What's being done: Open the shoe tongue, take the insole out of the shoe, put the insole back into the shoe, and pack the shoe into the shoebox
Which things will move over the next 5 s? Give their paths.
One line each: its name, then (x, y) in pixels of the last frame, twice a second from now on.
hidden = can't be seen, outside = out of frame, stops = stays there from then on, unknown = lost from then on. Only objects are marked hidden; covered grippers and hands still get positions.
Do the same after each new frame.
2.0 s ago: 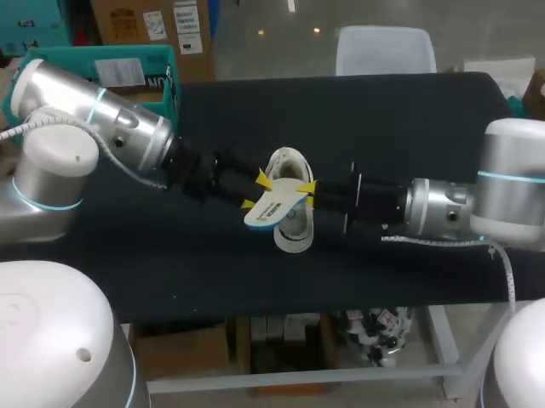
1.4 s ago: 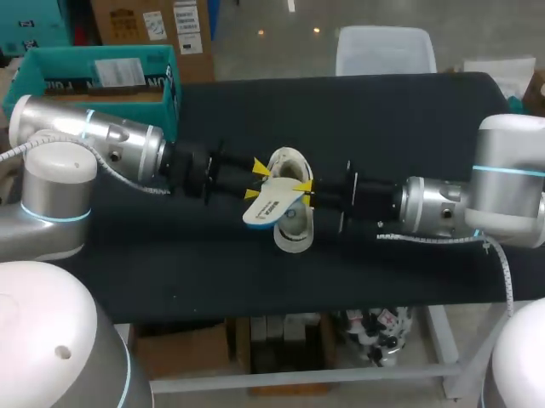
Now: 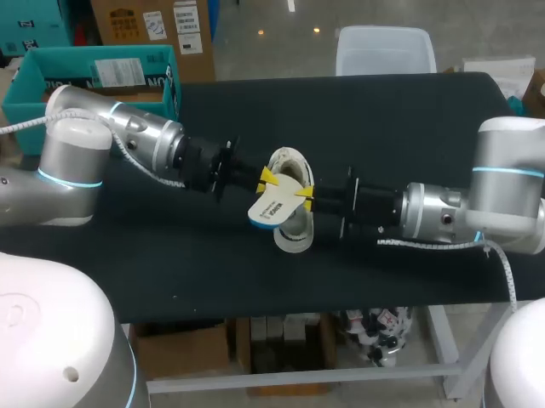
robot's left gripper: (272, 182) (270, 190) (269, 196) (272, 192) (275, 191) (276, 191) (279, 192) stops

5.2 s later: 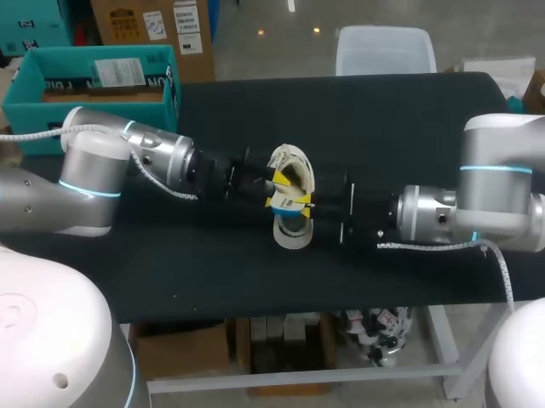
robot's left gripper: (281, 189) (281, 190) (282, 189) (283, 190) (283, 191) (283, 196) stops

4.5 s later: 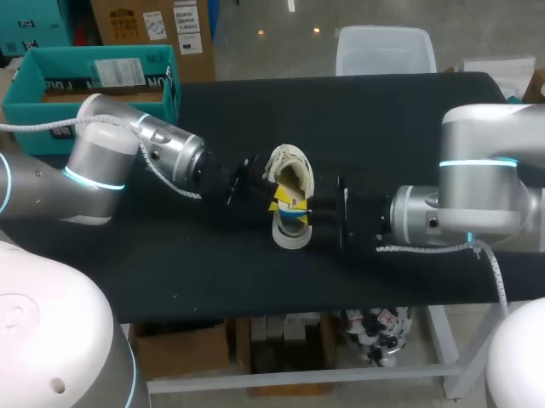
robot's left gripper: (285, 200) (285, 199) (287, 198) (287, 198) (287, 197) (287, 201) (284, 198) (265, 185) (238, 172) (228, 173) (221, 167)
robot's right gripper: (300, 213) (299, 212) (301, 213) (299, 216) (299, 216) (301, 214) (302, 216) (303, 221) (304, 221) (301, 215) (307, 190)

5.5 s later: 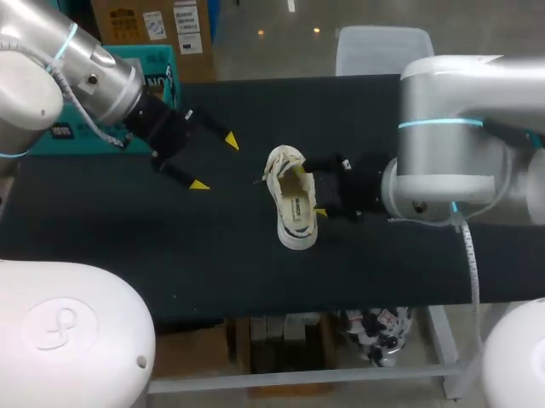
robot's left gripper: (218, 162) (218, 162) (218, 162) (218, 162) (218, 162) (218, 160) (226, 159) (245, 165) (253, 172) (261, 180) (260, 174)
robot's right gripper: (312, 190) (307, 202) (300, 212) (304, 220) (291, 207) (312, 193) (321, 188) (331, 180) (346, 181) (349, 177) (361, 172)

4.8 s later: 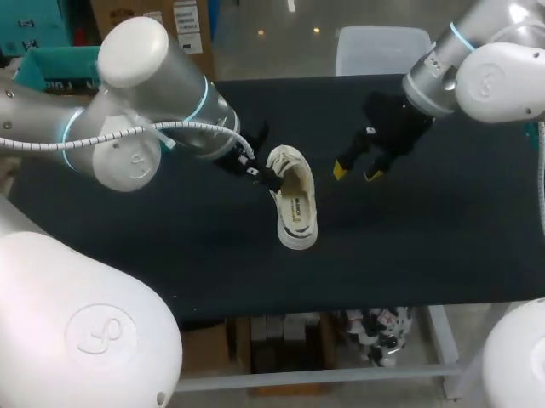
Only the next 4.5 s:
black and white canvas shoe: (293, 196) (293, 196) (293, 196) (274, 187) (256, 179) (234, 157) (211, 132) (169, 102) (115, 88) (85, 67)
cream insole with blue underside: (294, 198) (294, 198) (294, 198) (274, 190) (254, 182) (231, 160) (207, 136) (165, 106) (112, 92) (83, 72)
robot's left gripper: (259, 178) (266, 172) (277, 176) (273, 176) (249, 158) (231, 132) (214, 100) (164, 69) (109, 57) (73, 37)
robot's right gripper: (357, 174) (365, 172) (369, 171) (370, 172) (368, 168) (374, 179) (373, 188) stops

